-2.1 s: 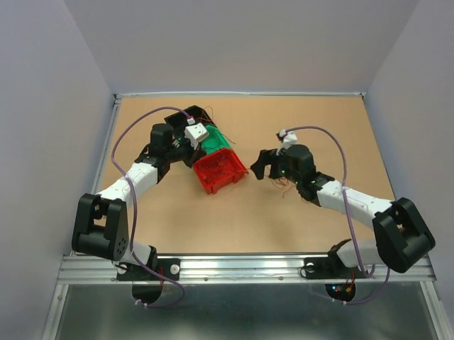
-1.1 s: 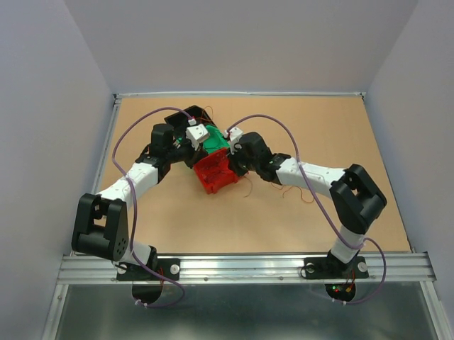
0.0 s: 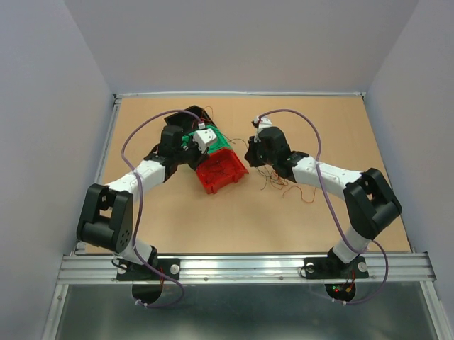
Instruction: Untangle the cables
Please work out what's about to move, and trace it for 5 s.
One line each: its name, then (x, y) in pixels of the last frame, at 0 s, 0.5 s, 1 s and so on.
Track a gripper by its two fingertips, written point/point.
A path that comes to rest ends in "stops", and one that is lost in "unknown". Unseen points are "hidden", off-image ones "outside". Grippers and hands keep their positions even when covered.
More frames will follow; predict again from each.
red plastic bin: (220, 171) (220, 171) (220, 171) (220, 171) (220, 171) (220, 171) (220, 171) (219, 171) (219, 171) (212, 166) (212, 166)
robot's left gripper: (209, 157)/(209, 157) (213, 168)/(213, 168) (211, 168)/(211, 168) (209, 167)/(209, 167) (208, 160)/(213, 167) (205, 150)/(211, 161) (220, 148)/(224, 159) (229, 161)/(229, 161) (223, 153)/(223, 153) (207, 154)/(207, 154) (207, 153)/(207, 153)
robot's right gripper: (246, 156)/(246, 156) (252, 166)/(252, 166) (263, 159)/(263, 159) (259, 148)/(259, 148) (251, 148)/(251, 148) (251, 149)/(251, 149) (246, 156)/(246, 156) (245, 158)/(245, 158) (233, 158)/(235, 157) (232, 156)/(232, 156) (233, 158)/(240, 156)

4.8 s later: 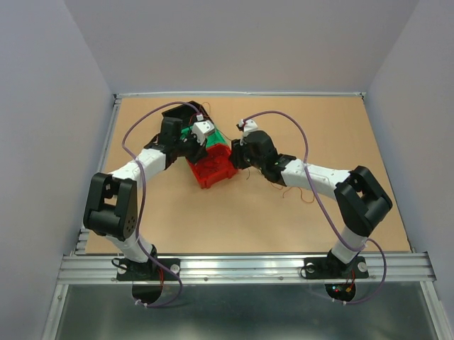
red plastic bin: (212, 166) (213, 166) (211, 166) (211, 167) (211, 167) (211, 167) (211, 167) (211, 171) (211, 175) stops
thin dark cable: (258, 167) (258, 169) (260, 170) (260, 169) (259, 168) (257, 166) (256, 165) (264, 173) (268, 177) stops
robot's left gripper: (208, 154)/(208, 154) (206, 152)/(206, 152) (204, 150)/(204, 150) (205, 151)/(205, 151) (207, 152)/(207, 152) (207, 153)/(207, 153) (205, 152)/(205, 152) (203, 152)/(203, 152) (205, 157)/(205, 157) (210, 156)/(210, 156) (216, 171)/(216, 171)
robot's right gripper: (230, 157)/(236, 155) (237, 161)/(247, 159) (236, 165)/(242, 164) (238, 164)/(239, 164) (235, 163)/(241, 161) (237, 157)/(237, 157) (227, 156)/(227, 156) (211, 170)/(211, 170) (211, 176)/(213, 175) (220, 162)/(225, 159) (257, 142)/(265, 142)

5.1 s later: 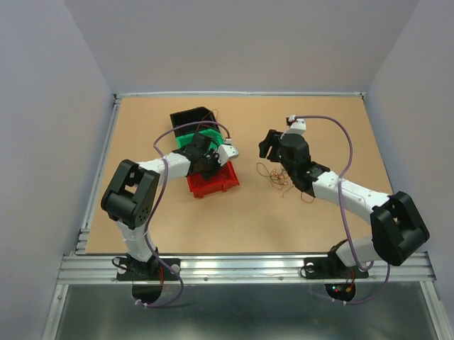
red plastic bin: (212, 176) (212, 176) (212, 176) (219, 173) (223, 177) (224, 178) (223, 177) stops
green plastic bin: (202, 145) (202, 145) (202, 145) (206, 145) (210, 149) (211, 149) (210, 148) stops
thin dark cable: (271, 175) (266, 177) (260, 178) (260, 170) (261, 169) (263, 176) (266, 171) (269, 164) (265, 162) (265, 164) (264, 166)
thin orange cable: (289, 185) (286, 183) (282, 182) (270, 176) (267, 177) (274, 177) (279, 174) (283, 171) (279, 174) (277, 177) (274, 177)
robot's left gripper: (216, 174)/(216, 174) (210, 157)/(216, 168) (203, 149)/(214, 167) (214, 161)/(222, 181) (228, 174)/(232, 195) (225, 178)/(228, 192) (220, 175)/(224, 187) (219, 167)/(225, 185) (235, 163)/(240, 185) (248, 164)/(249, 175) (246, 166)/(246, 166)
robot's right gripper: (260, 143)/(275, 144) (273, 153)/(290, 161) (271, 173)/(273, 173) (255, 162)/(255, 162) (259, 162)/(259, 162) (264, 174)/(264, 174) (285, 166)/(285, 166) (292, 155)/(292, 155) (278, 151)/(278, 151) (273, 154)/(273, 154) (276, 153)/(277, 154)

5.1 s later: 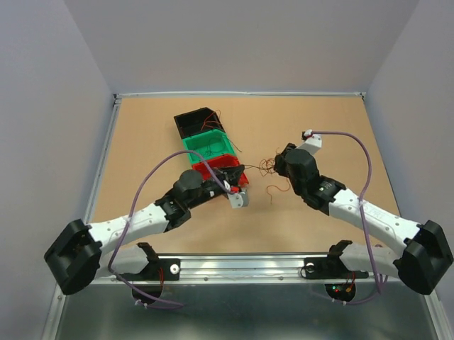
thin dark cable: (264, 166) (265, 192) (258, 183) (256, 181) (249, 155) (232, 112) (214, 101) (219, 113) (226, 135) (221, 159) (219, 172)
thin orange cable: (274, 176) (270, 197) (270, 193) (270, 194) (270, 189) (269, 181) stops
robot's left gripper: (244, 166)/(244, 166) (248, 181)/(248, 181) (248, 174)/(248, 174) (244, 172)/(244, 172) (245, 161)/(245, 161) (210, 79)/(210, 79) (211, 90)/(211, 90) (213, 116)/(213, 116) (219, 140)/(219, 140) (218, 158)/(218, 158) (215, 177)/(215, 177)
robot's right gripper: (277, 155)/(284, 157) (289, 149)/(308, 156) (256, 170)/(268, 161) (245, 181)/(253, 169) (251, 172)/(255, 169) (280, 163)/(283, 164) (281, 156)/(295, 160) (278, 155)/(295, 160) (277, 155)/(294, 160) (276, 155)/(293, 159) (273, 158)/(290, 161)

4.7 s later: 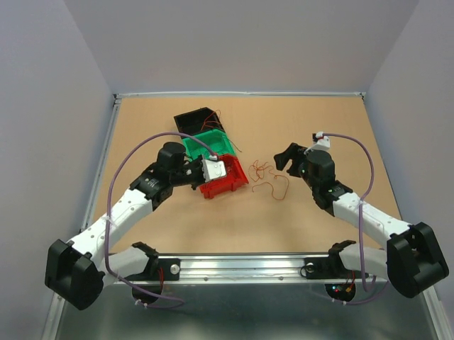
red plastic bin: (220, 176) (220, 176) (220, 176) (220, 176) (220, 176) (220, 176) (220, 176) (220, 176) (221, 180) (224, 192) (226, 202)
green plastic bin: (208, 146) (208, 146) (208, 146) (208, 146) (208, 146) (208, 146) (208, 146) (208, 146) (210, 149) (215, 160) (218, 170)
black plastic bin: (199, 123) (199, 123) (199, 123) (199, 123) (199, 123) (199, 123) (199, 123) (199, 123) (201, 125) (206, 135) (210, 143)
thin dark cable: (219, 169) (219, 173) (219, 176) (219, 176) (219, 176) (219, 176) (219, 176) (219, 176) (220, 179) (222, 192) (224, 202)
thin orange cable: (267, 178) (267, 178) (267, 179) (267, 179) (257, 155) (235, 112) (214, 100) (204, 112) (202, 125) (208, 135) (212, 144)
robot's left gripper: (216, 172)/(216, 172) (219, 179)/(219, 179) (215, 163)/(217, 171) (210, 153)/(214, 166) (185, 137)/(197, 148) (165, 129)/(180, 137) (155, 132)/(171, 138) (152, 130)/(168, 135) (153, 130)/(169, 136) (159, 134)/(173, 140) (161, 135)/(175, 142)
robot's right gripper: (276, 155)/(292, 159) (269, 163)/(288, 166) (254, 167)/(274, 167) (260, 171)/(266, 171) (255, 146)/(255, 146) (230, 87)/(230, 87) (205, 80)/(205, 80) (189, 110)/(189, 110) (195, 129)/(195, 129) (206, 140)/(206, 140) (211, 149)/(216, 147)

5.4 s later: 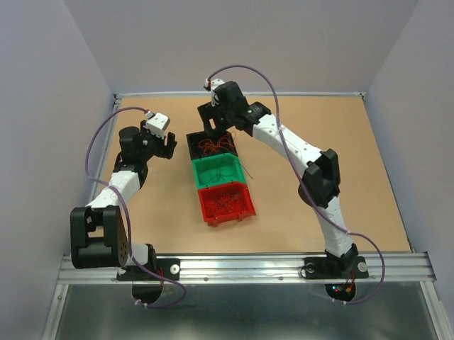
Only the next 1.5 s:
robot's left gripper: (161, 134)/(176, 142) (151, 134)/(171, 143) (143, 157)/(167, 164) (145, 162)/(169, 171)
robot's right gripper: (206, 129)/(223, 120) (242, 151)/(265, 144) (278, 173)/(299, 170) (282, 176)/(304, 175)

